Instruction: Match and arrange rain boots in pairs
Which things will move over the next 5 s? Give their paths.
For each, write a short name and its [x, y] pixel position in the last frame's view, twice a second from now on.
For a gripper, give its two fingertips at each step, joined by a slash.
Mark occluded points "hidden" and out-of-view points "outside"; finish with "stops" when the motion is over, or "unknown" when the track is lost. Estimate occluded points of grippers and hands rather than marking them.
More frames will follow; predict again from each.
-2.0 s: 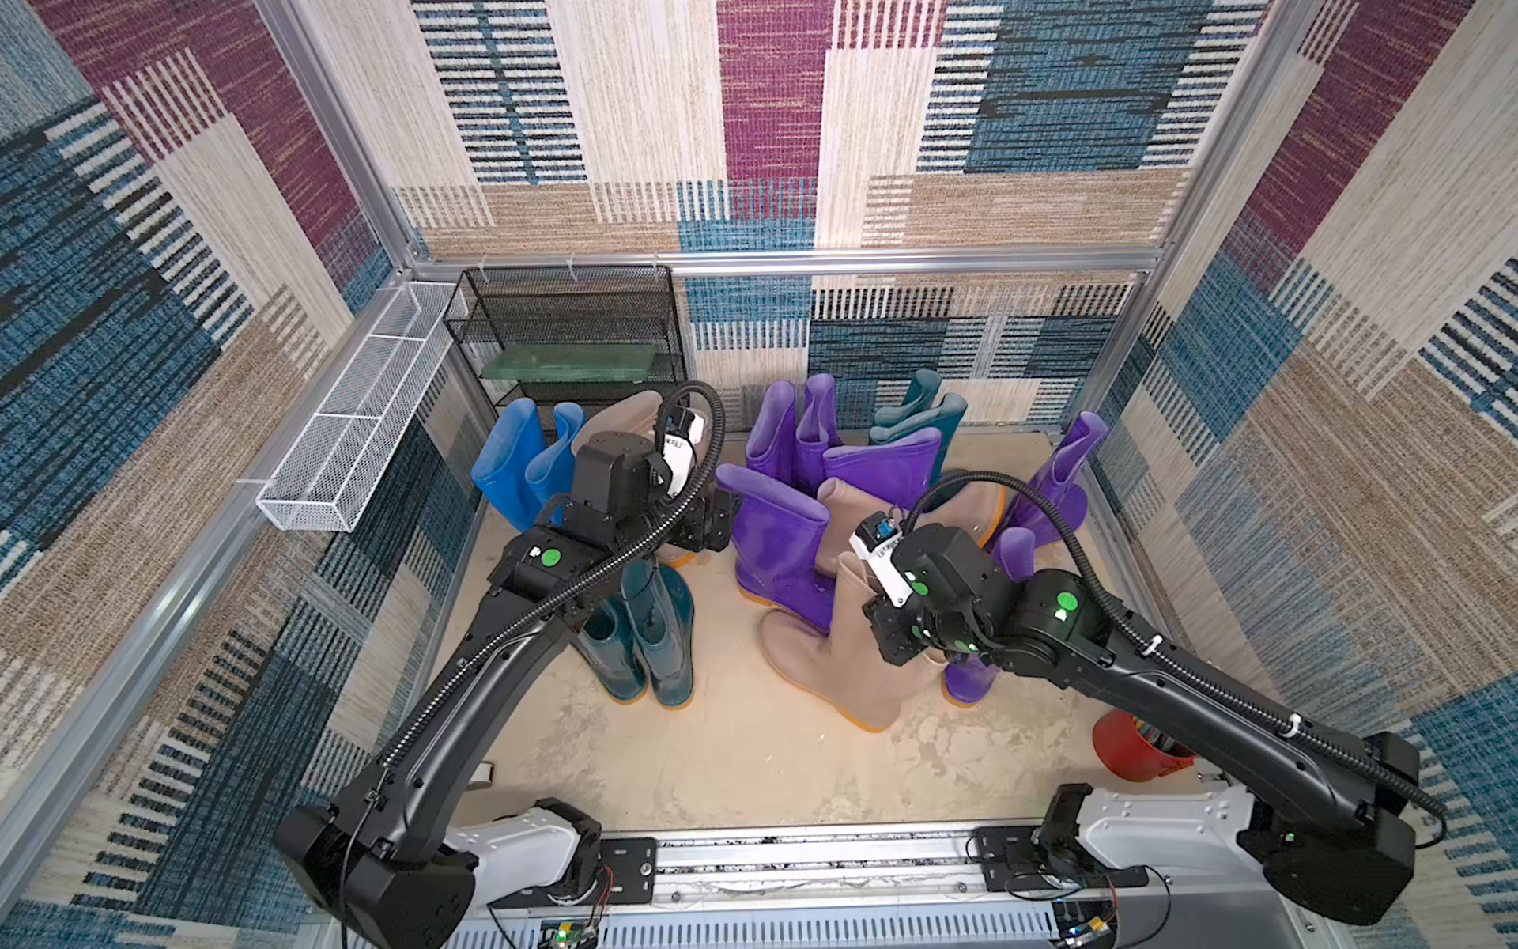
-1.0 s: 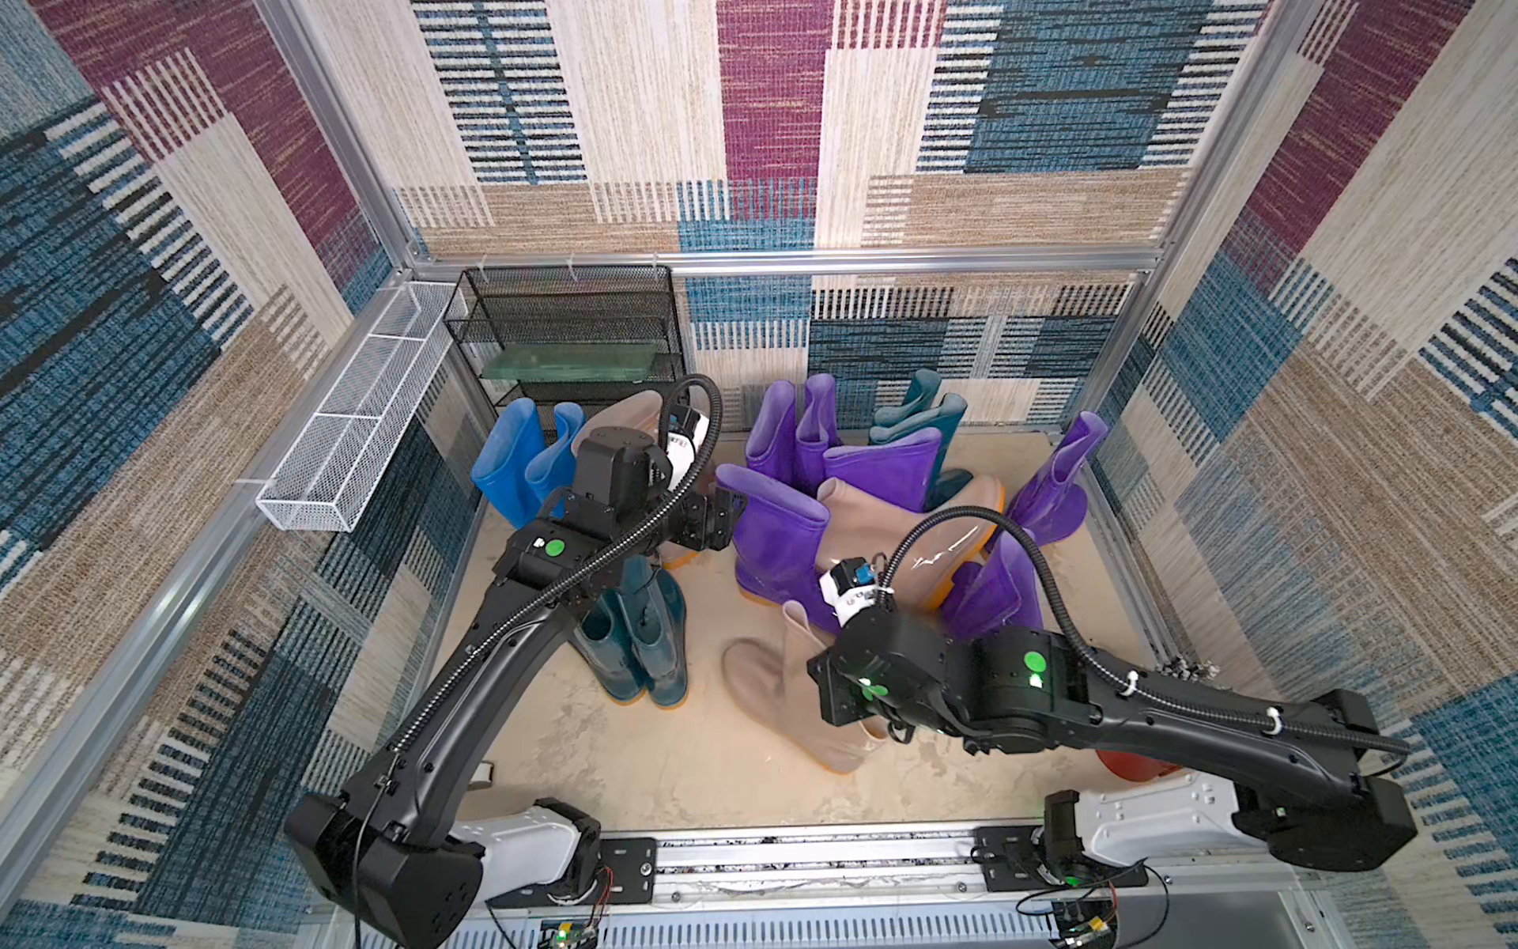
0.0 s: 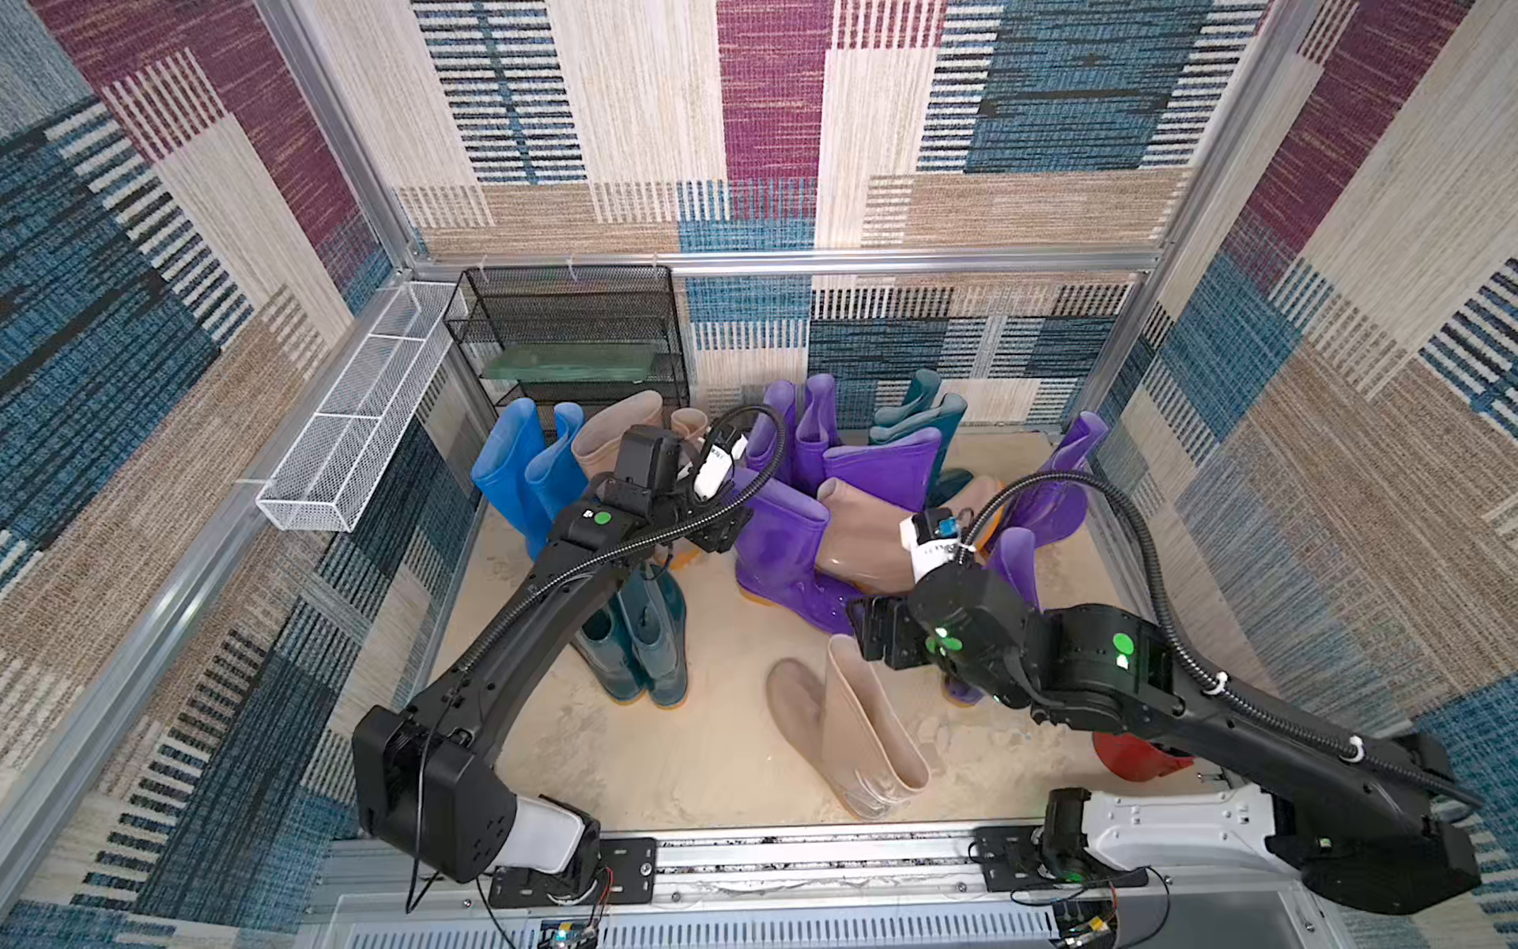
purple rain boot: [788, 553] [793, 552] [791, 568] [779, 601] [775, 604] stops
robot's left gripper: [714, 488]/[751, 512] [752, 484]/[755, 486] [749, 519]/[752, 521] [730, 570]/[760, 589] [728, 495]/[775, 521] [677, 497]/[729, 512] [674, 493]/[726, 504] [671, 493]/[723, 504] [678, 495]/[728, 506] [675, 494]/[726, 505] [660, 487]/[713, 497]
robot's right gripper: [848, 605]/[907, 596] [853, 510]/[905, 510] [852, 493]/[899, 495] [869, 461]/[919, 461] [993, 393]/[1058, 411] [933, 384]/[985, 406] [922, 395]/[925, 396] [888, 395]/[893, 394] [905, 363]/[945, 365] [863, 471]/[923, 480] [821, 500]/[876, 517]

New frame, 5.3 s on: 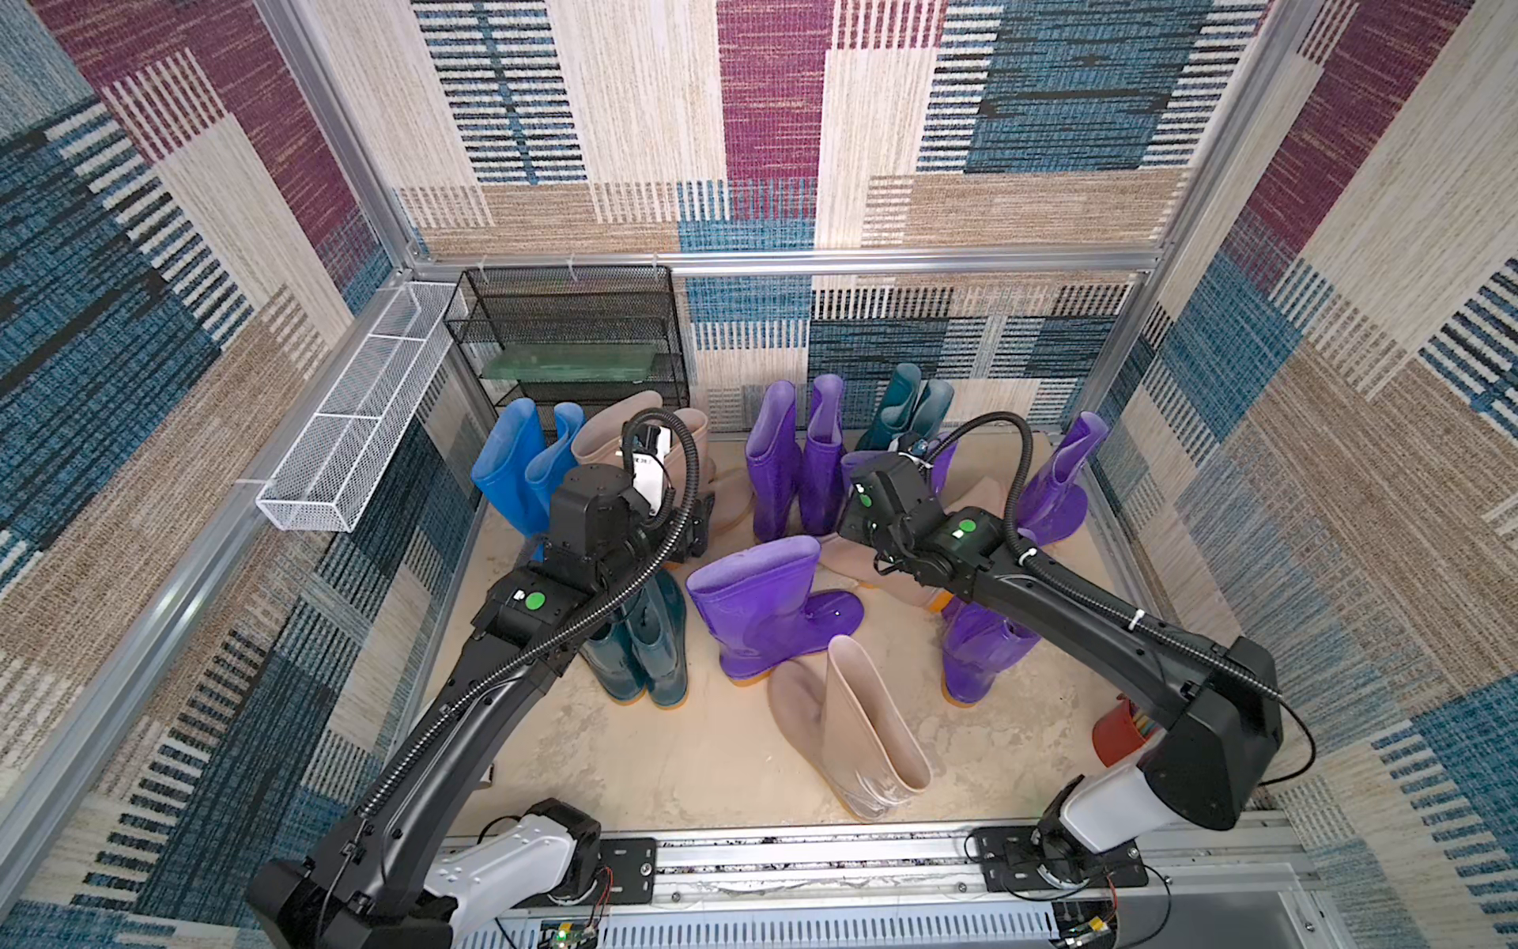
beige rain boot: [851, 724] [851, 724] [851, 724] [851, 724] [819, 718] [787, 720] [793, 707] [787, 703] stops
beige rain boot: [908, 546] [911, 539] [885, 593] [904, 603] [908, 616] [897, 655] [899, 671] [905, 686] [917, 694] stops
robot's left gripper: [658, 486]/[712, 496] [666, 486]/[717, 497] [708, 536]/[749, 547] [810, 648]/[863, 648] [795, 641]/[799, 642] [769, 642]/[773, 643] [770, 634]/[773, 635] [765, 629]/[768, 630] [744, 608]/[791, 628] [699, 503]/[763, 519] [677, 509]/[734, 519]
robot's right gripper: [862, 506]/[865, 507] [925, 491]/[929, 492] [902, 540]/[906, 539] [925, 556]/[929, 555] [926, 572]/[930, 570] [909, 634]/[912, 632] [913, 642]/[916, 641] [935, 667]/[938, 668] [931, 622]/[967, 625] [952, 451]/[1016, 466] [919, 471]/[955, 481]

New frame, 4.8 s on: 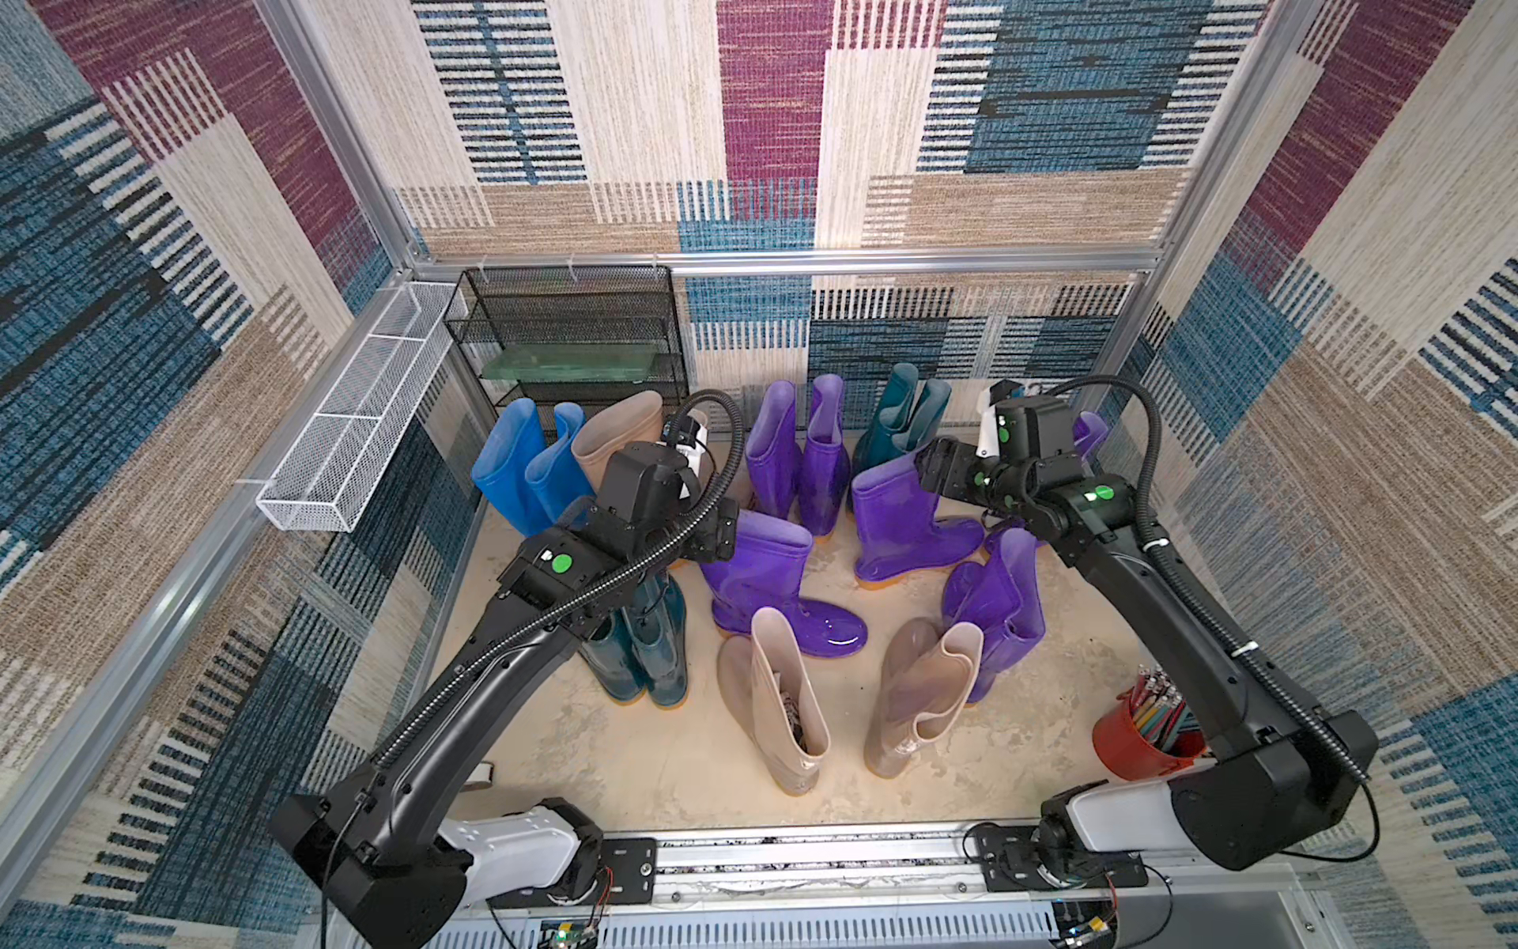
purple rain boot: [908, 515] [909, 515] [910, 515] [943, 521] [961, 528] stops
robot's left gripper: [678, 497]/[737, 509] [671, 514]/[727, 523] [664, 515]/[719, 522] [664, 514]/[718, 521] [664, 512]/[718, 518] [659, 504]/[714, 510] [706, 450]/[757, 455] [771, 428]/[784, 430] [761, 407]/[764, 408] [757, 406]/[761, 407] [757, 410]/[788, 418]
robot's right gripper: [918, 459]/[972, 471] [966, 463]/[967, 463] [920, 457]/[967, 477] [958, 472]/[959, 472] [1005, 462]/[1042, 474] [860, 405]/[909, 406] [793, 429]/[841, 428] [830, 434]/[837, 434] [822, 415]/[825, 415] [802, 417]/[805, 417] [811, 421]/[839, 421]

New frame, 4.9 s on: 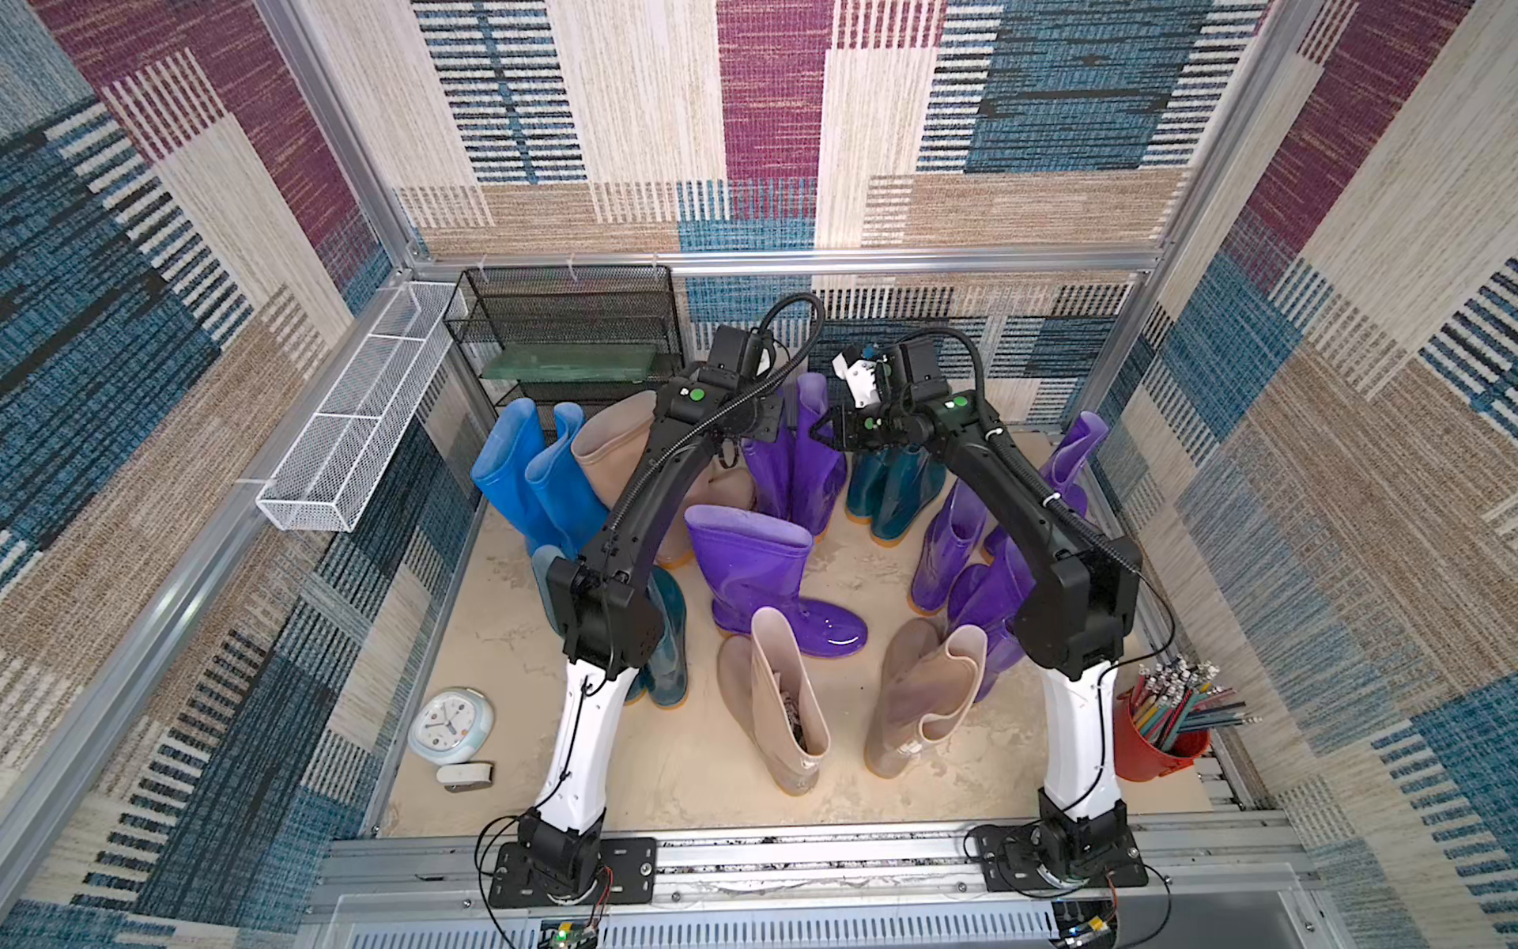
purple rain boot: [953, 541] [957, 533] [958, 531] [960, 531] [962, 531] [963, 531] [963, 533] [963, 535] [960, 513] [966, 491] [977, 476]
dark teal rain boot: [880, 441] [879, 445] [878, 451] [881, 463] [876, 470] stops
robot's left gripper: [758, 413]/[774, 416] [739, 388]/[791, 397] [676, 487]/[731, 496] [668, 492]/[722, 499] [669, 491]/[721, 496] [667, 492]/[719, 496] [673, 491]/[724, 493] [727, 493]/[768, 500] stops
robot's right gripper: [812, 430]/[824, 430] [871, 375]/[923, 380] [893, 396]/[926, 402] [903, 407]/[908, 407] [901, 422]/[906, 422] [877, 413]/[883, 414] [920, 386]/[972, 393] [944, 491]/[1004, 501] [988, 472]/[990, 472] [989, 417]/[993, 417] [977, 409]/[1018, 413]

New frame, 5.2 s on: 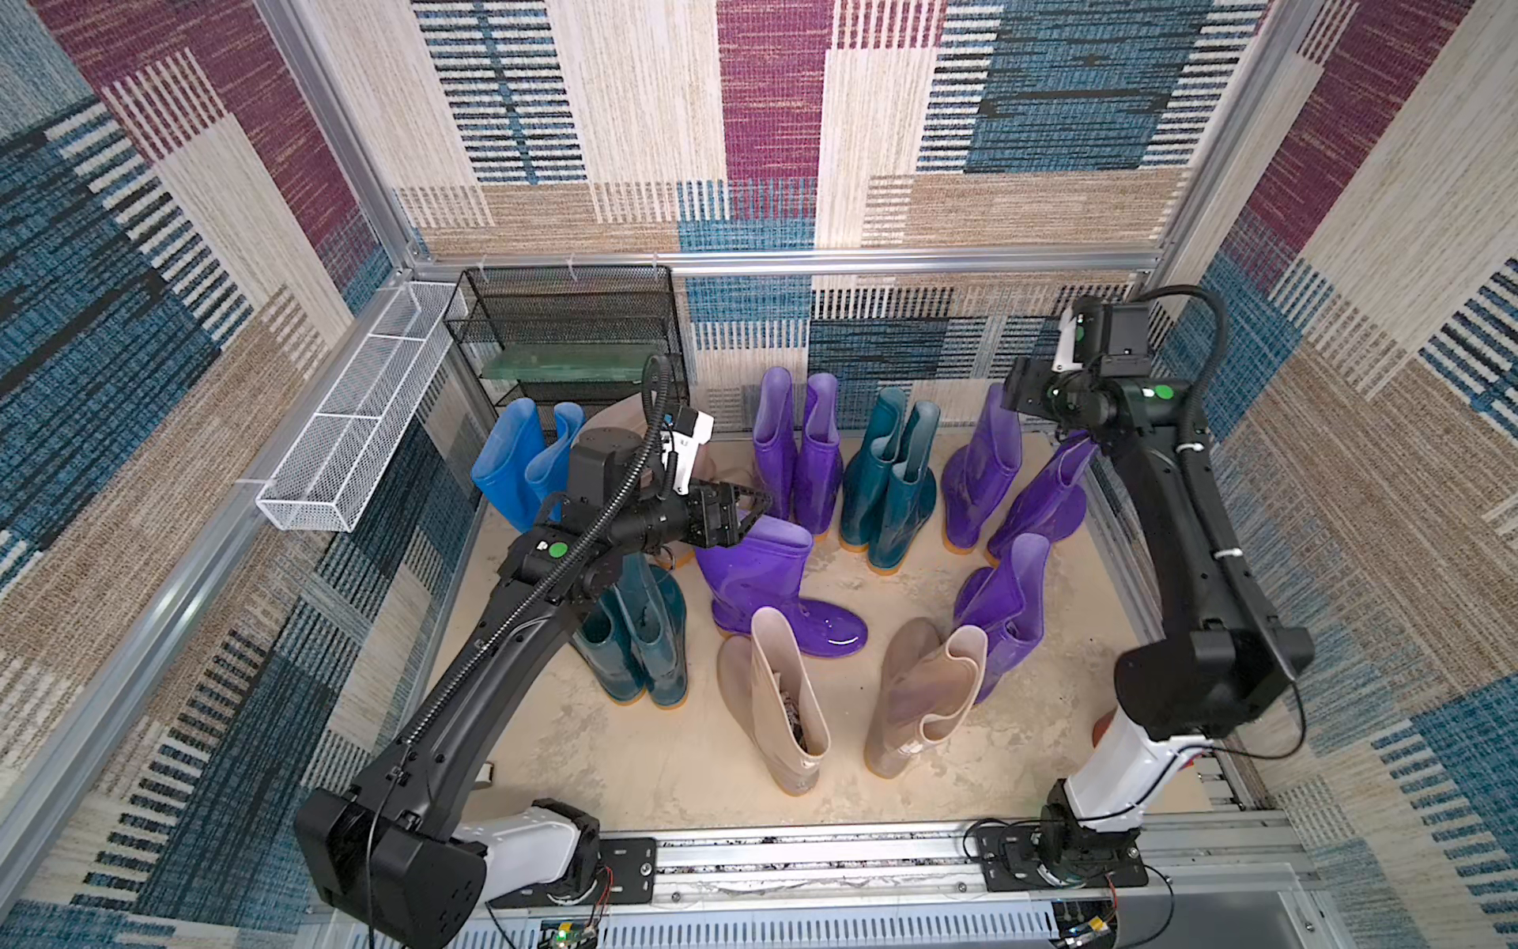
purple rain boot: [1051, 489] [1051, 489] [1040, 487] [1028, 469] [1033, 468] [1029, 469] [1025, 470] [1016, 460] stops
robot's left gripper: [729, 491]/[770, 499] [740, 498]/[779, 506] [742, 499]/[780, 506] [743, 501]/[781, 507] [743, 501]/[781, 507] [741, 499]/[779, 506] [738, 498]/[778, 505] [739, 499]/[778, 506] [741, 501]/[780, 507] [737, 496]/[776, 504] [786, 521]/[825, 543]
robot's right gripper: [1009, 384]/[1062, 395] [1075, 449]/[1132, 478] [1069, 424]/[1071, 424] [1041, 419]/[1060, 423] [1039, 404]/[1094, 422] [982, 403]/[1034, 412] [1008, 414]/[1010, 414] [1009, 396]/[1014, 395] [1008, 395]/[1049, 382] [1009, 362]/[1081, 366] [989, 492]/[1056, 503]

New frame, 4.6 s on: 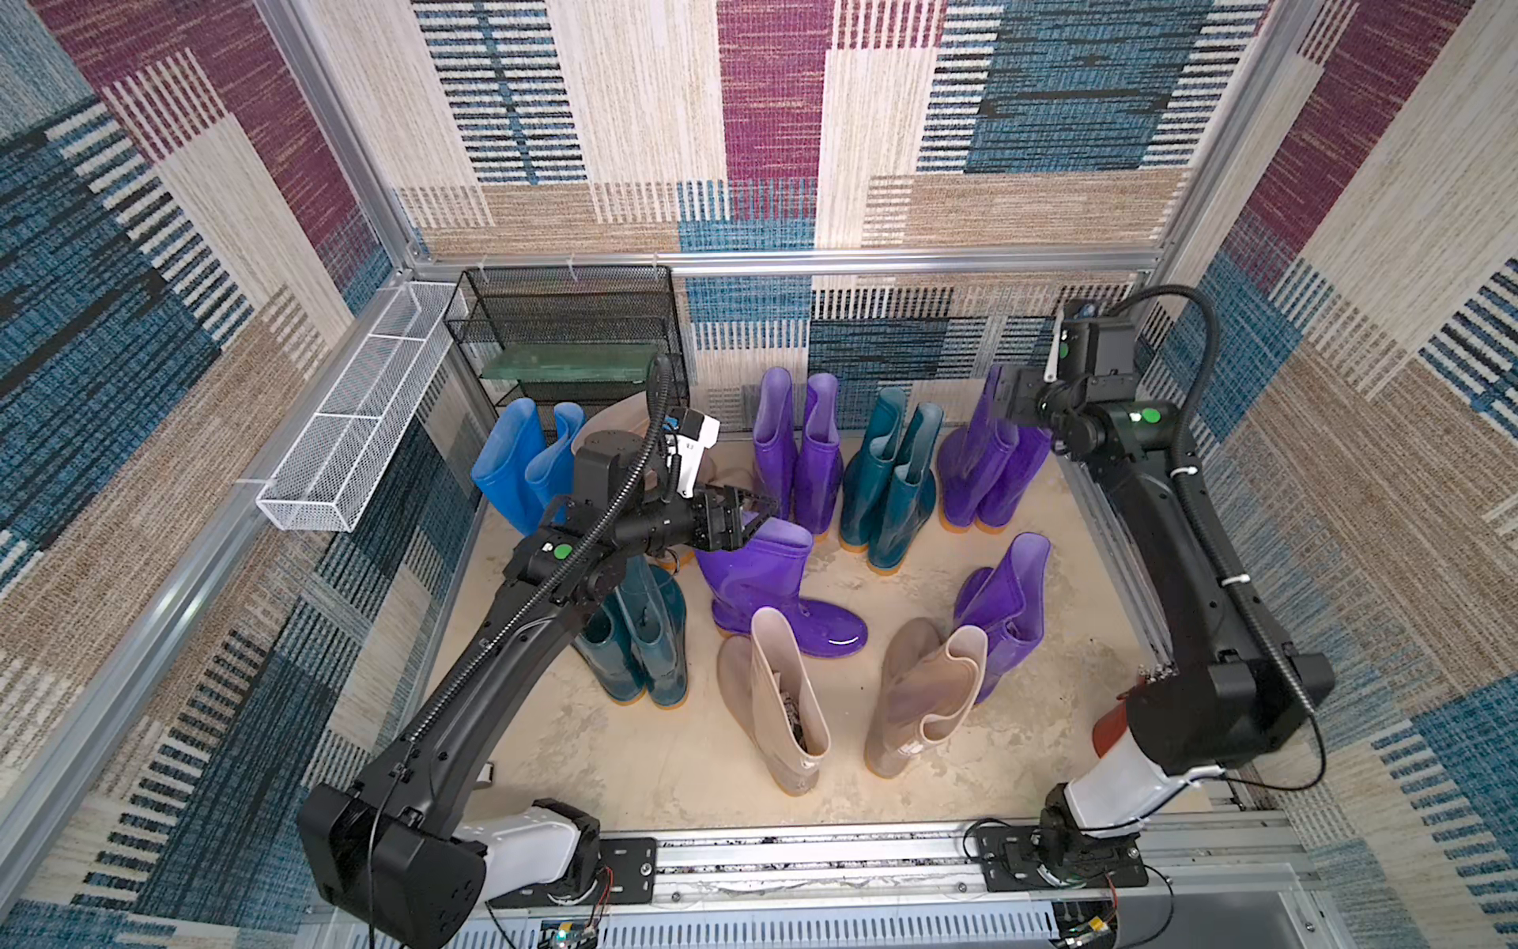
beige rain boot: [776, 700] [776, 700] [776, 700] [776, 700] [776, 700] [776, 700] [776, 700] [776, 700] [775, 700] [794, 704] [847, 707]
beige rain boot: [923, 695] [923, 695] [922, 694] [928, 681] [977, 636] [942, 640] [914, 638] [937, 653] stops
purple rain boot: [1001, 612] [1001, 612] [1005, 611] [1033, 603] [1058, 578] [1055, 591] [1052, 591] [1063, 578] stops
robot's left gripper: [737, 496]/[776, 504] [801, 534]/[839, 561] [924, 614]/[966, 658] [963, 612]/[964, 613] [958, 561]/[961, 563] [936, 568]/[938, 571] [905, 536]/[921, 551] [765, 481]/[808, 510] [687, 478]/[739, 497] [716, 492]/[754, 517] [754, 524]/[775, 539]
robot's right gripper: [1003, 386]/[1075, 393] [983, 506]/[1050, 516] [1008, 578]/[1053, 587] [1058, 557]/[1063, 557] [1079, 540]/[1085, 541] [1067, 510]/[1130, 521] [967, 524]/[1029, 520] [862, 557]/[916, 539] [758, 669]/[807, 628] [802, 670]/[803, 669] [875, 656]/[879, 654]

